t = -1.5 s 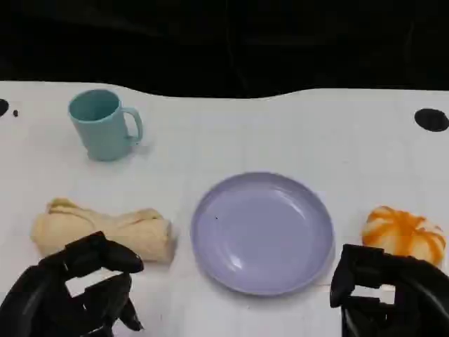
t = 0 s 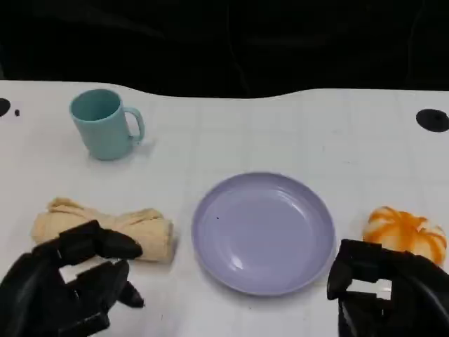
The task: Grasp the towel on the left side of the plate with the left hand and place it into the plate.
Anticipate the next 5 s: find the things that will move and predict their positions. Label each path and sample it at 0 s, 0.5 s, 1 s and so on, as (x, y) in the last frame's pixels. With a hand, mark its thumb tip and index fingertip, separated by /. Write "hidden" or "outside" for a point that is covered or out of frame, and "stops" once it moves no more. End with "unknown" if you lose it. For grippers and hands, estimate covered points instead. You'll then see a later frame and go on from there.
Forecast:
rolled beige towel: (103, 234) (103, 234) (103, 234) (102, 236) (102, 237) (111, 224) (141, 207) (193, 205) (245, 202) (257, 233) (257, 233)
left robot hand: (141, 304)/(140, 251) (131, 291)/(136, 231) (121, 279)/(133, 211) (112, 267)/(130, 207) (109, 260)/(130, 216) (116, 248)/(137, 201) (145, 233)/(167, 183) (195, 231)/(218, 182) (246, 229)/(270, 181) (242, 251)/(272, 179) (247, 252)/(269, 164)
right robot hand: (346, 331)/(331, 296) (345, 332)/(331, 297) (345, 332)/(330, 297) (344, 334)/(330, 299) (345, 335)/(330, 301) (345, 336)/(331, 303) (346, 336)/(331, 303) (345, 336)/(329, 303) (344, 336)/(328, 304) (341, 335)/(326, 301) (336, 336)/(320, 302)

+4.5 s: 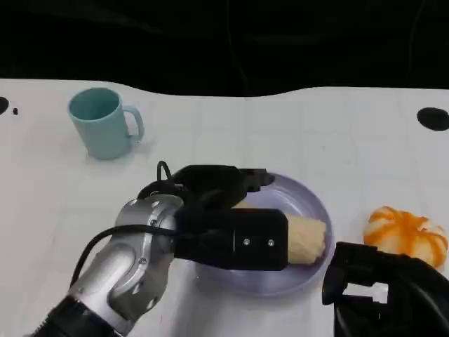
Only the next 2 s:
left robot hand: (242, 251)/(272, 179) (247, 252)/(269, 164) (200, 277)/(208, 203) (153, 302)/(147, 242) (154, 331)/(145, 264)
right robot hand: (341, 335)/(326, 301) (336, 336)/(320, 302) (337, 336)/(322, 304) (338, 336)/(324, 307) (348, 336)/(336, 303)

